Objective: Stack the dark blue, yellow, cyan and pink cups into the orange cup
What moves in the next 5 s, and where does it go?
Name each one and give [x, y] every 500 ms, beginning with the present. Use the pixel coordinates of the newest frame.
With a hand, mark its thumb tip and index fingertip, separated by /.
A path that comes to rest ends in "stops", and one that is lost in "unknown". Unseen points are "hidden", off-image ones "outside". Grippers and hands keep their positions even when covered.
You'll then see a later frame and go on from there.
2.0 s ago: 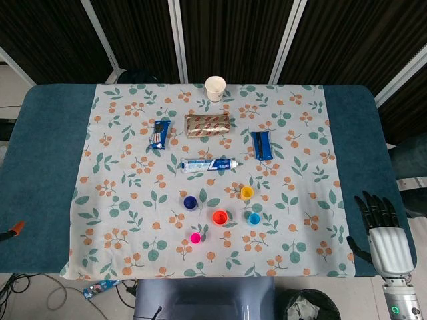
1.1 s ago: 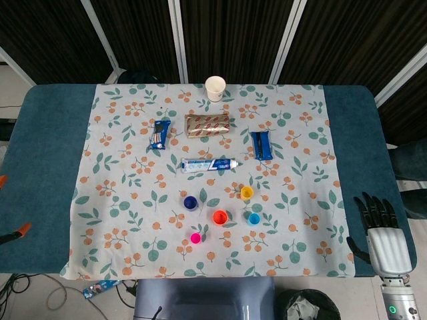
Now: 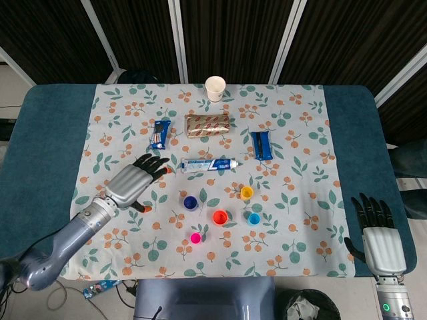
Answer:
dark blue cup: [191, 203] [191, 203] [191, 203] [191, 203] [190, 203] [208, 201] [226, 211] [224, 214] [221, 217] stops
left hand: [150, 209]/[167, 171] [173, 215]/[193, 184] [181, 215]/[197, 191] [184, 213]/[196, 194] [185, 211]/[196, 194] [204, 209]/[215, 193] [221, 219]/[234, 202] [219, 222]/[231, 205] [215, 223]/[233, 199] [198, 208]/[220, 171] [118, 190]/[122, 145]
right hand: [346, 238]/[352, 198] [348, 237]/[356, 197] [351, 236]/[360, 196] [352, 235]/[363, 195] [352, 235]/[364, 195] [352, 235]/[364, 195] [352, 235]/[364, 195] [353, 234]/[366, 194] [354, 234]/[367, 194] [354, 234]/[367, 194] [344, 235]/[353, 194]

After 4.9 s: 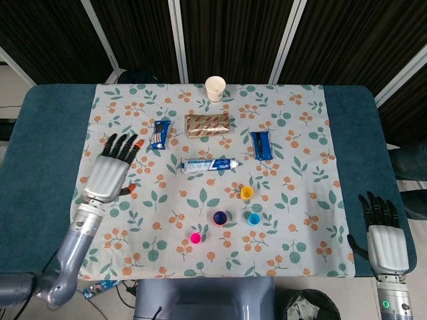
yellow cup: [246, 193] [246, 193] [246, 193] [246, 193] [246, 193] [246, 193] [246, 193] [245, 193] [236, 202] [227, 214] [222, 216]
left hand: [135, 185]/[143, 141] [53, 207]/[39, 162] [49, 213]/[31, 169] [47, 211]/[29, 168] [47, 212]/[29, 168] [47, 211]/[28, 168] [46, 211]/[27, 167] [44, 211]/[25, 167] [40, 210]/[18, 167] stops
right hand: [349, 235]/[360, 195] [324, 231]/[328, 190] [279, 207]/[276, 168] [246, 203]/[240, 176] [246, 201]/[242, 179] [247, 200]/[244, 182] [249, 199]/[246, 185] [247, 199]/[245, 185] [239, 209]/[235, 194] [231, 222]/[227, 205] [226, 224]/[221, 208]

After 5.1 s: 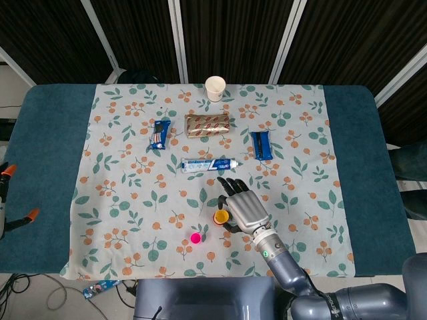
cyan cup: hidden hidden hidden [254, 219] [254, 219] [254, 219] [253, 219] [247, 217] [233, 218] [225, 217] [222, 217]
right hand: [225, 224]/[220, 208] [228, 224]/[218, 198] [239, 225]/[230, 192] [255, 226]/[249, 204] [258, 227]/[254, 210] [256, 227]/[253, 212] [254, 227]/[252, 213] [247, 225]/[245, 210] [234, 226]/[231, 211] [226, 225]/[223, 209] [223, 224]/[220, 209]

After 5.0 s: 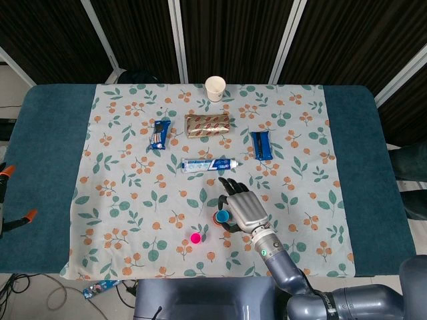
pink cup: [195, 238] [195, 238] [195, 238] [195, 238] [195, 238] [195, 240] [195, 240] [195, 241] [200, 229] [211, 218] [220, 216]
left hand: [36, 210]/[14, 167] [35, 209]/[13, 167] [36, 209]/[13, 167] [35, 210]/[12, 167] [34, 209]/[11, 166] [34, 209]/[10, 166] [33, 209]/[9, 166] [32, 209]/[7, 165] stops
right hand: [223, 224]/[220, 209] [222, 226]/[219, 211] [223, 236]/[210, 206] [214, 251]/[201, 228] [205, 251]/[194, 231] [202, 249]/[194, 233] [200, 247]/[194, 233] [199, 247]/[194, 234] [203, 236]/[198, 222] [214, 225]/[210, 211] [223, 223]/[219, 209]

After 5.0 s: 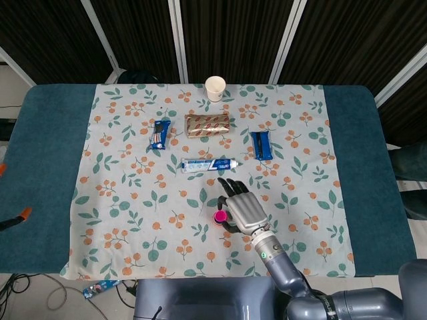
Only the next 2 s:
right hand: [223, 223]/[220, 209] [226, 224]/[222, 210] [225, 227]/[221, 213] [231, 223]/[221, 189] [273, 210]/[272, 170]

